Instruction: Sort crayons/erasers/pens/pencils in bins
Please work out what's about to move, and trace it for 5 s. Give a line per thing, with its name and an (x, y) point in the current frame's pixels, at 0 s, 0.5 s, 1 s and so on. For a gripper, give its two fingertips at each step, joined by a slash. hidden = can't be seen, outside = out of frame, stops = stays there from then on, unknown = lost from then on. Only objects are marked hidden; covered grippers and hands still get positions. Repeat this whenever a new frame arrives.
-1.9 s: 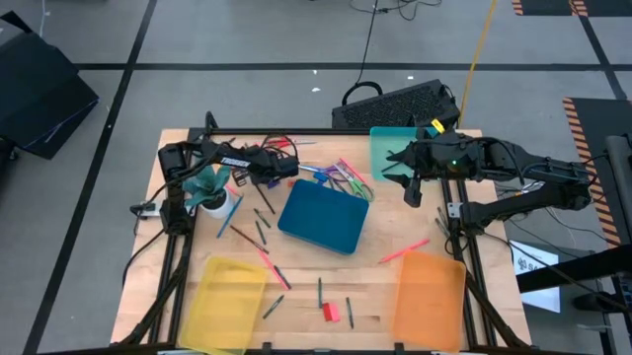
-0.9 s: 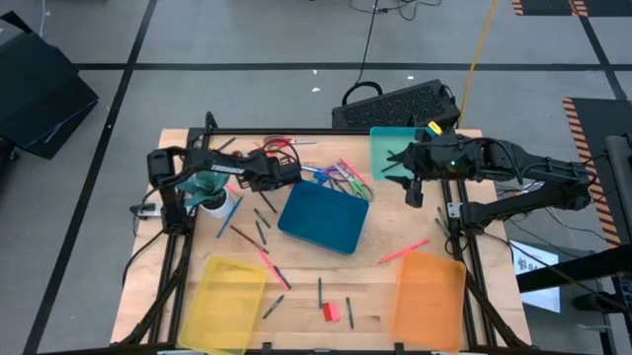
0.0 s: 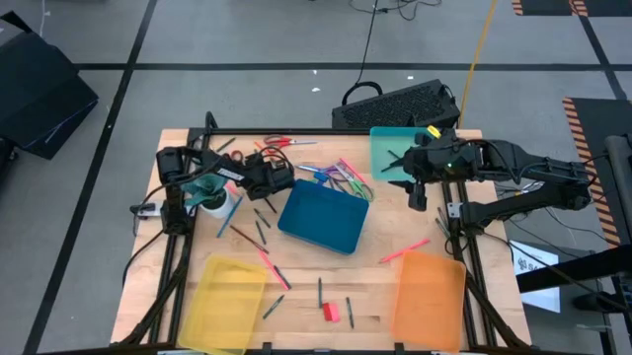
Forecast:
dark teal pen: hidden hidden hidden hidden hidden hidden (246, 177) (250, 175) (255, 174) (266, 175) (299, 185)
robot's left gripper: (258, 163)/(264, 162) (258, 164)/(263, 163) (260, 164)/(261, 164) (259, 162)/(260, 162) (259, 156)/(259, 156) (251, 169)/(258, 170) (250, 165)/(256, 167) (247, 173)/(252, 176) (248, 175)/(249, 175) (282, 159)/(283, 160) (344, 193)/(345, 194)
robot's right gripper: (388, 182)/(390, 166) (376, 187)/(378, 172) (371, 184)/(374, 169) (374, 186)/(377, 172) (367, 195)/(370, 181) (349, 200)/(352, 186) (348, 200)/(352, 185) (349, 200)/(351, 185) (350, 204)/(351, 188) (364, 193)/(365, 176) (355, 199)/(356, 182)

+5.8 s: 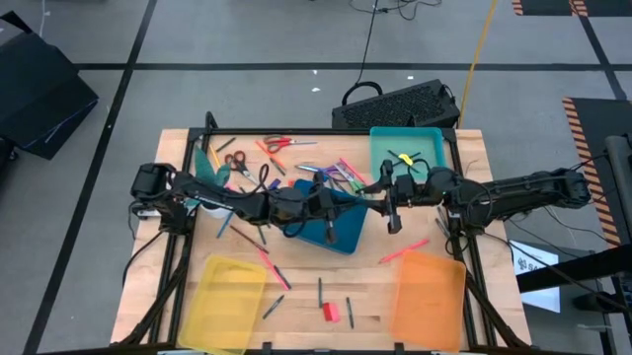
dark teal pen: (354, 200) (355, 200) (358, 197) (358, 198) (357, 199) (373, 182) (390, 165) (403, 151) (402, 152) (401, 152) hidden
robot's left gripper: (359, 202)/(359, 203) (359, 200)/(359, 201) (361, 198)/(361, 199) (361, 197)/(362, 199) (358, 198)/(359, 202) (310, 175)/(317, 195) (295, 171)/(304, 190) (289, 166)/(299, 183) (283, 172)/(295, 187) (278, 159)/(291, 171) (273, 152)/(288, 156)
robot's right gripper: (357, 200)/(356, 192) (356, 199)/(356, 195) (356, 203)/(355, 194) (356, 198)/(356, 197) (354, 196)/(354, 195) (371, 157)/(371, 156) (397, 140)/(397, 140) (403, 138)/(403, 138) (398, 151)/(399, 149) (391, 147)/(395, 137) (374, 163)/(377, 152)

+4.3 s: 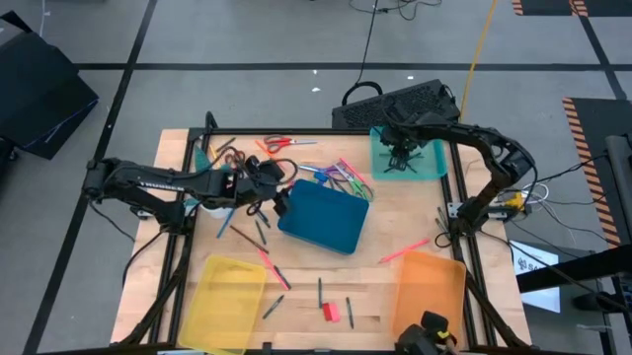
robot's left gripper: (282, 170)/(294, 184) (272, 151)/(286, 158) (271, 150)/(285, 150) (276, 155)/(284, 154) (285, 165)/(291, 164) (271, 174)/(276, 174) (259, 166)/(265, 165) (255, 161)/(260, 159) (257, 164)/(262, 162) (254, 162)/(259, 161) (251, 165)/(263, 162)
robot's right gripper: (397, 151)/(400, 144) (378, 155)/(382, 145) (368, 171)/(371, 160) (364, 184)/(366, 173) (367, 185)/(369, 174) stops

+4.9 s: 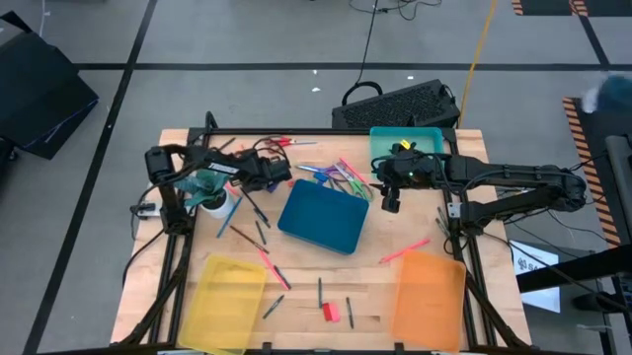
robot's left gripper: (250, 166)/(261, 163) (255, 163)/(260, 162) (258, 163)/(260, 163) (259, 156)/(259, 156) (256, 157)/(264, 155) (258, 159)/(264, 157) (258, 164)/(259, 163) (256, 162)/(257, 162) (252, 164)/(258, 162) (254, 161)/(261, 160) (258, 162)/(259, 162)

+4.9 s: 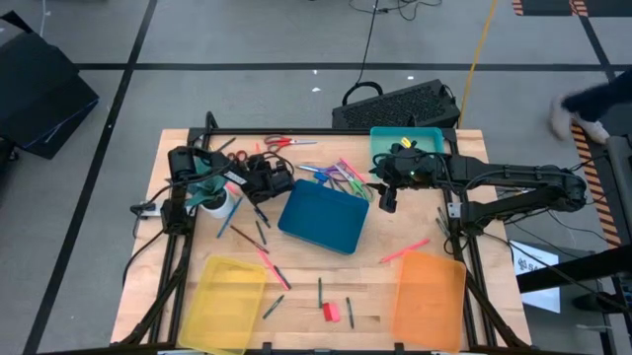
orange pen: (260, 164) (260, 163) (265, 153) (311, 158) (338, 174) (345, 181) (344, 186) (337, 188) hidden hidden hidden
robot's left gripper: (258, 162)/(259, 162) (263, 161)/(263, 161) (267, 148)/(269, 148) (320, 150)/(321, 151) (338, 177)/(338, 179) (343, 183)/(344, 186) (343, 186)/(344, 189) (341, 182)/(343, 199) (300, 166)/(307, 188) (296, 170)/(304, 192) (290, 169)/(300, 188)
robot's right gripper: (366, 183)/(369, 172) (366, 183)/(369, 172) (370, 179)/(373, 168) (366, 182)/(368, 171) (354, 186)/(355, 169) (349, 194)/(345, 175) (347, 184)/(346, 181) (340, 183)/(340, 181) (374, 156)/(375, 154) (407, 143)/(407, 143) (397, 148)/(397, 147)

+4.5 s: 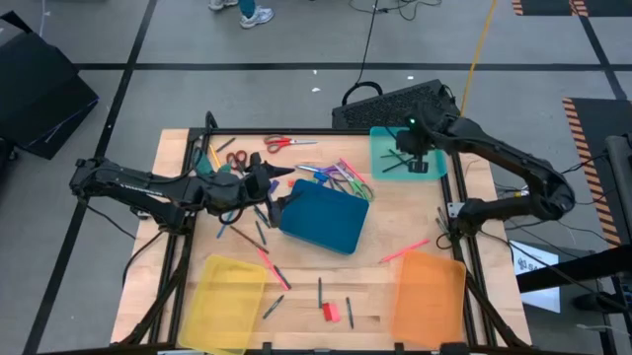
pink pen: (404, 251) (404, 251) (404, 251) (404, 251) hidden hidden hidden hidden hidden hidden (400, 151)
robot's left gripper: (296, 170)/(304, 192) (290, 169)/(300, 188) (284, 173)/(295, 189) (307, 187)/(315, 206) (306, 185)/(314, 204) (306, 188)/(314, 207) (304, 189)/(312, 208) (304, 189)/(312, 208) (304, 189)/(312, 208) (304, 185)/(312, 204) (302, 179)/(310, 198)
robot's right gripper: (407, 143)/(407, 143) (397, 148)/(397, 147) (389, 155)/(389, 146) (387, 190)/(387, 177) (386, 253)/(385, 239) (387, 264)/(385, 252) (390, 255)/(390, 254) (384, 241)/(384, 241) (387, 212)/(387, 211) (390, 144)/(390, 143) (385, 143)/(386, 142)

